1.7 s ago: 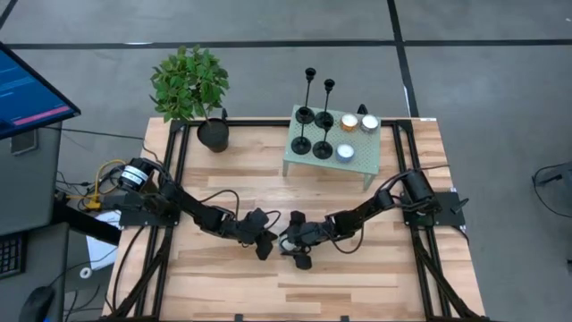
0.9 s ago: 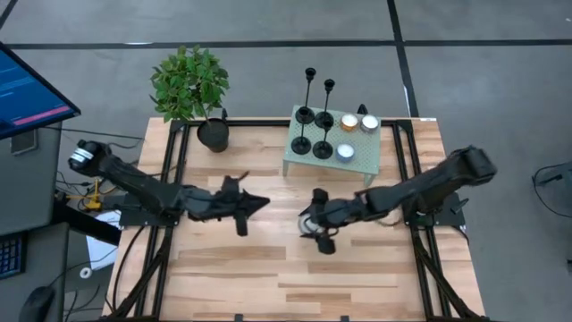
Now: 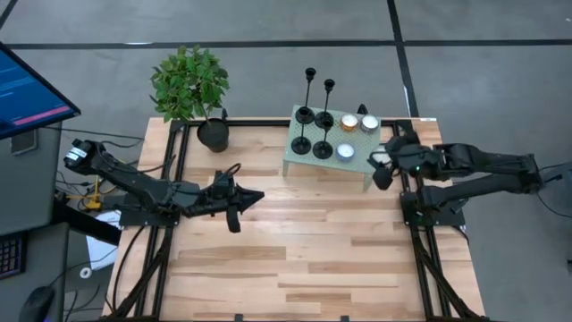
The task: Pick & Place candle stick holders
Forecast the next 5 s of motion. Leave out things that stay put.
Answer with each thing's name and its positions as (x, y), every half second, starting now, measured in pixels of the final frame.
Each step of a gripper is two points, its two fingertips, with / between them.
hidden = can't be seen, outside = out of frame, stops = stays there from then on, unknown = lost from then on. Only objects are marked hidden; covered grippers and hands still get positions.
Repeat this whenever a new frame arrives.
white candle in blue-grey tin: (382, 157) (376, 155) (369, 157) stops
left gripper: (265, 195)/(265, 193) (264, 192)/(264, 190) (264, 191)/(264, 189) (264, 191)/(264, 189) (264, 190)/(264, 188) (264, 190)/(264, 188) (258, 182)/(258, 180) (234, 165)/(234, 164) (213, 158)/(212, 156) (211, 165)/(211, 163) (210, 169)/(210, 167)
right gripper: (368, 161)/(377, 147) (362, 159)/(372, 145) (357, 161)/(367, 148) (357, 162)/(366, 148) (356, 164)/(365, 149) (356, 161)/(366, 144) (369, 141)/(378, 121) (392, 138)/(395, 128) (392, 153)/(392, 151) (376, 175)/(376, 173) (382, 182)/(382, 180)

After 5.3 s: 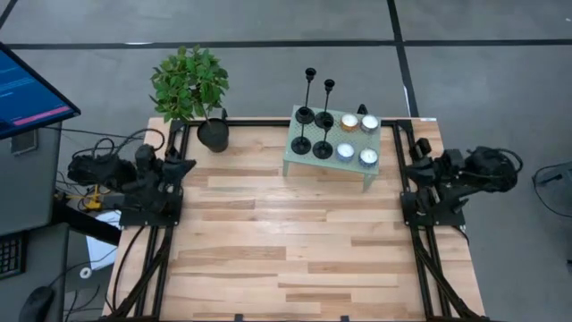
left gripper: (196, 163)/(196, 161) (214, 179)/(213, 177) (217, 183)/(217, 181) (221, 187)/(221, 185) (225, 191)/(225, 189) (225, 199)/(225, 197) (222, 211)/(222, 209) (218, 217)/(218, 216) stops
right gripper: (401, 171)/(401, 169) (369, 192)/(369, 191) (366, 196)/(366, 194) (364, 199)/(364, 198) (361, 203)/(361, 201) (362, 207)/(362, 206) (365, 214)/(365, 212) stops

